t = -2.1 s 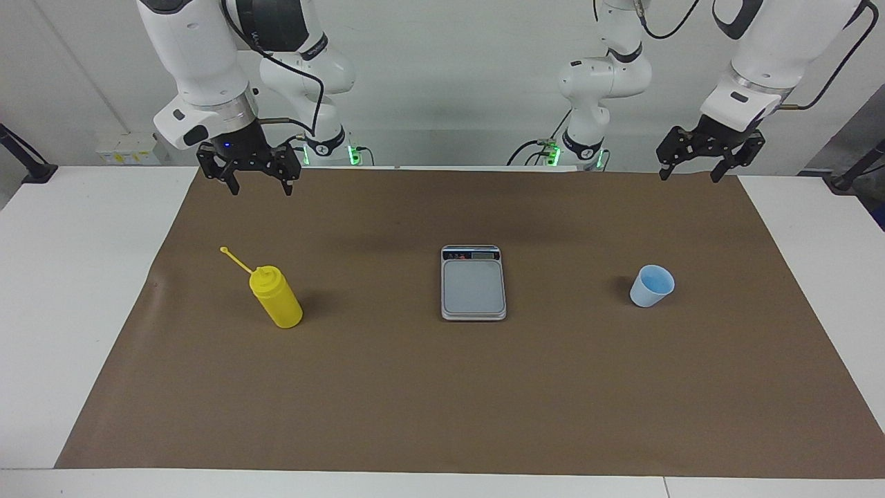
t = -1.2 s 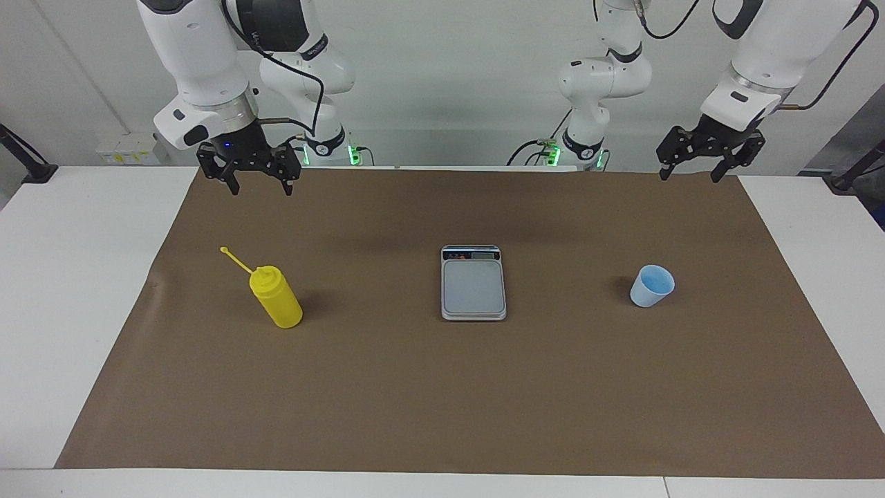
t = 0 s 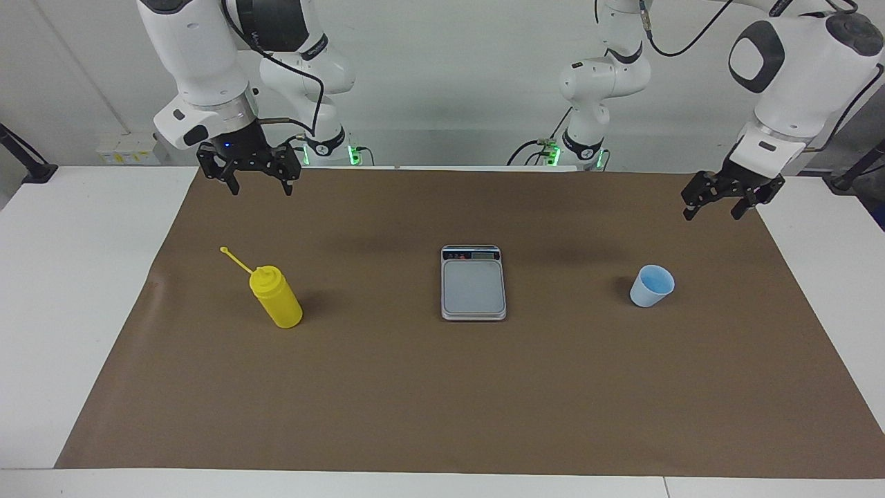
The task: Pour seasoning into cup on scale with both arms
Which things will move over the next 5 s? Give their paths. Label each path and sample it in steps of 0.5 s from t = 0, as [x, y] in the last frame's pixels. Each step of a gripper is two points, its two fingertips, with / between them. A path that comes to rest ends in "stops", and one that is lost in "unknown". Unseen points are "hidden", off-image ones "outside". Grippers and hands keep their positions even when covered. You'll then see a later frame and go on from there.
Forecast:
blue cup: [651, 285] [651, 285] [651, 285] [651, 285] [651, 285] [653, 285] [660, 279] [616, 274] [543, 273] [496, 274] [478, 271]
robot's left gripper: [684, 245]/[727, 243] [678, 273]/[717, 270] [666, 275]/[702, 272] [657, 283]/[691, 279] [658, 285]/[686, 282] [669, 284]/[670, 284] [682, 278]/[684, 278] [633, 273]/[635, 273] [556, 268]/[558, 268] [504, 272]/[505, 272] [488, 265]/[490, 265]

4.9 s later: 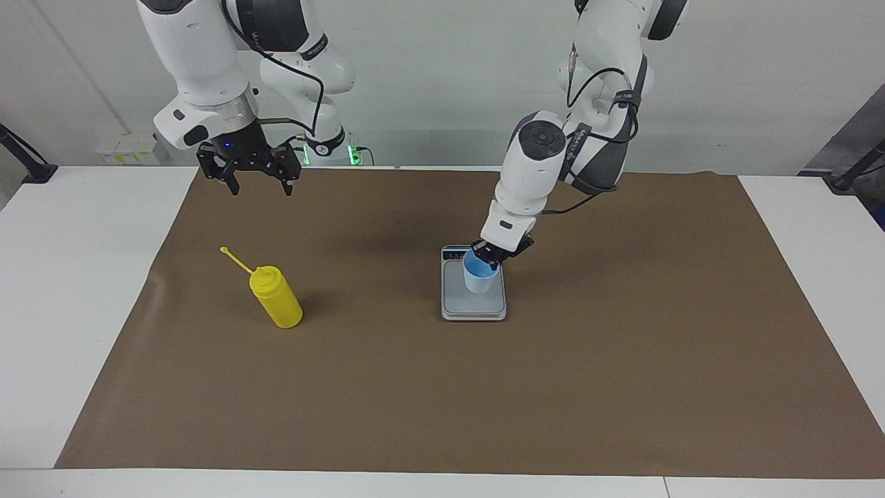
robot's left gripper: [491, 266]/[492, 266] [486, 267]/[487, 267] [488, 268]/[490, 268] [489, 269]/[491, 268] [484, 272]/[508, 266] [539, 271]/[579, 262] [608, 250]/[653, 245] [648, 213]/[695, 212] [676, 200]/[723, 200] [669, 197]/[716, 198] [669, 188]/[717, 190]
robot's right gripper: [238, 191]/[287, 192] [238, 191]/[287, 192] [238, 190]/[287, 191] [238, 190]/[287, 191] [235, 197]/[285, 198] [234, 198]/[284, 199] [209, 197]/[256, 201] [204, 217]/[248, 208] [206, 241]/[245, 222] [213, 266]/[246, 241] [230, 280]/[261, 253]

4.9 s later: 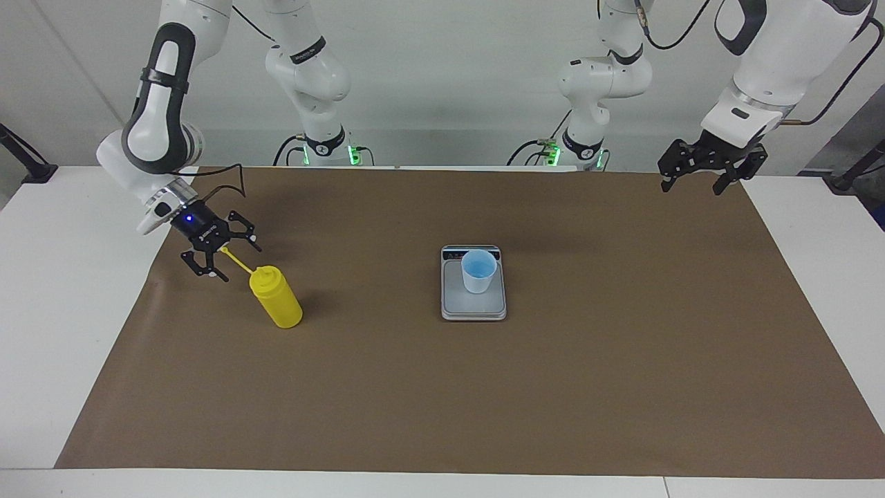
yellow squeeze bottle: [275, 296] [275, 296] [275, 296] [275, 296] [275, 297] [278, 299] [280, 301] [282, 304] [282, 302] [309, 296] [329, 291]
robot's right gripper: [228, 280]/[259, 252] [253, 292]/[279, 263] [262, 302]/[288, 271] [262, 311]/[290, 280] [260, 322]/[290, 293] [268, 324]/[298, 293] [286, 323]/[305, 302] [287, 326]/[305, 307] [285, 327]/[306, 307] [309, 322]/[329, 301] [340, 315]/[358, 293]

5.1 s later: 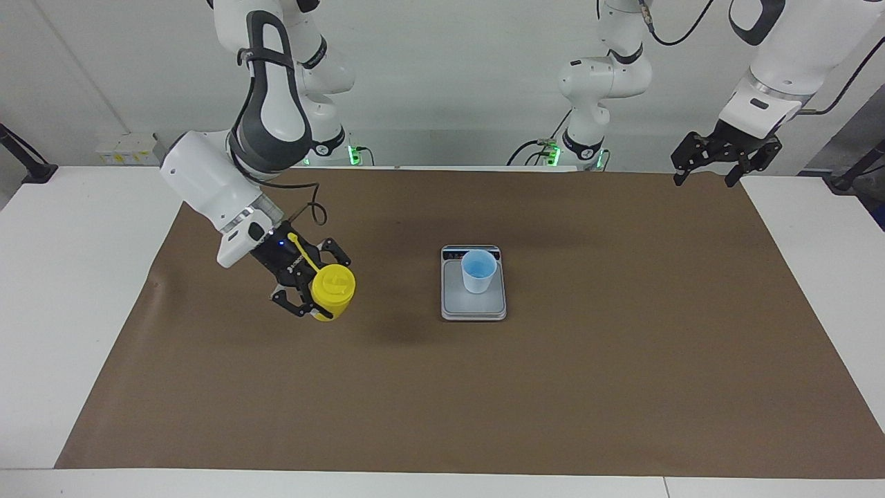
yellow squeeze bottle: [332, 290] [387, 277] [397, 270] [409, 264] [414, 268] [415, 274] [415, 278] [420, 283] stops
robot's right gripper: [347, 313]/[364, 292] [389, 299]/[400, 278] [393, 293]/[402, 274] [408, 284]/[411, 268] [409, 291]/[406, 277] [411, 294]/[405, 281] [415, 300]/[406, 288] [420, 302]/[409, 291] stops

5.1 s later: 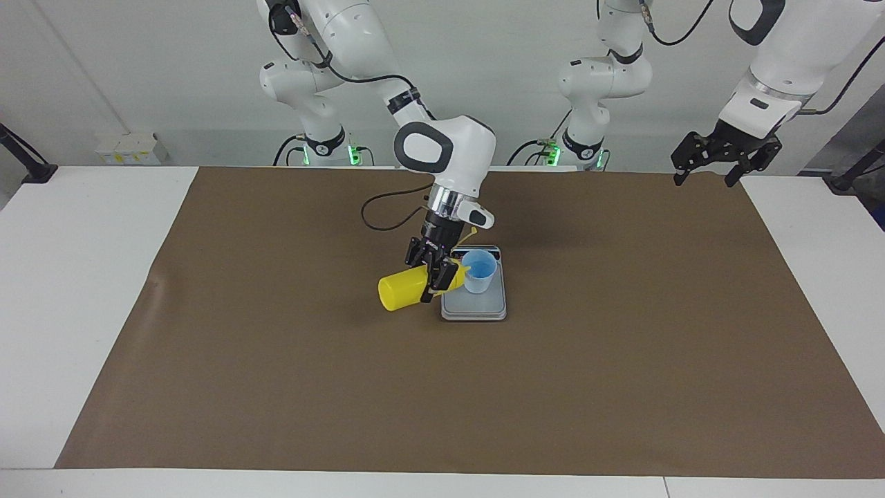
yellow squeeze bottle: [422, 284] [422, 284] [422, 280] [411, 269] [393, 252] [366, 245] [337, 241] [293, 252] [282, 257] [276, 264] [273, 271]
robot's right gripper: [424, 303]/[412, 292] [424, 303]/[412, 292] [420, 301]/[412, 289] [403, 291]/[405, 277] [385, 274]/[394, 259] [353, 262]/[365, 243] [311, 267]/[326, 247] [298, 276]/[312, 256] [282, 278]/[296, 259] [280, 285]/[293, 266] [282, 292]/[295, 273]

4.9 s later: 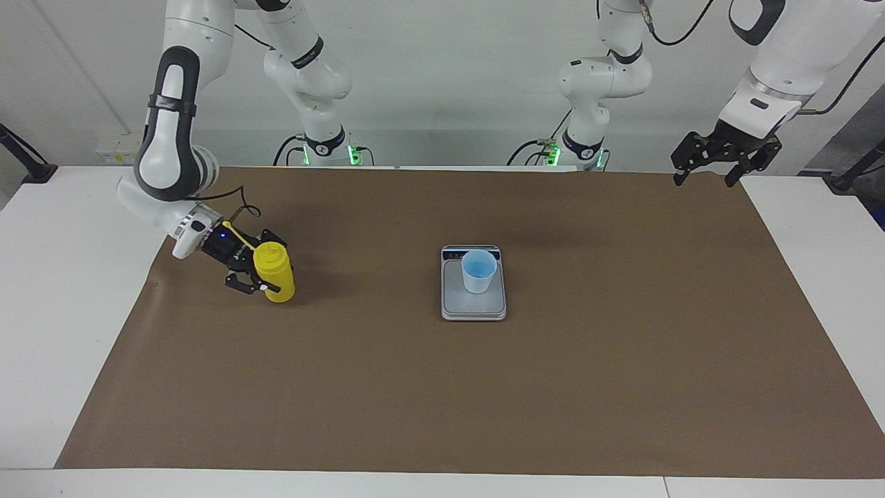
robot's right gripper: [281, 291]/[294, 272] [279, 292]/[291, 273] [278, 292]/[292, 270] [270, 295]/[292, 263] [263, 291]/[285, 260] [240, 277]/[262, 248] [222, 273]/[246, 244] [175, 258]/[204, 227] [173, 238]/[210, 206] [206, 208]/[253, 186] [230, 186]/[283, 178]

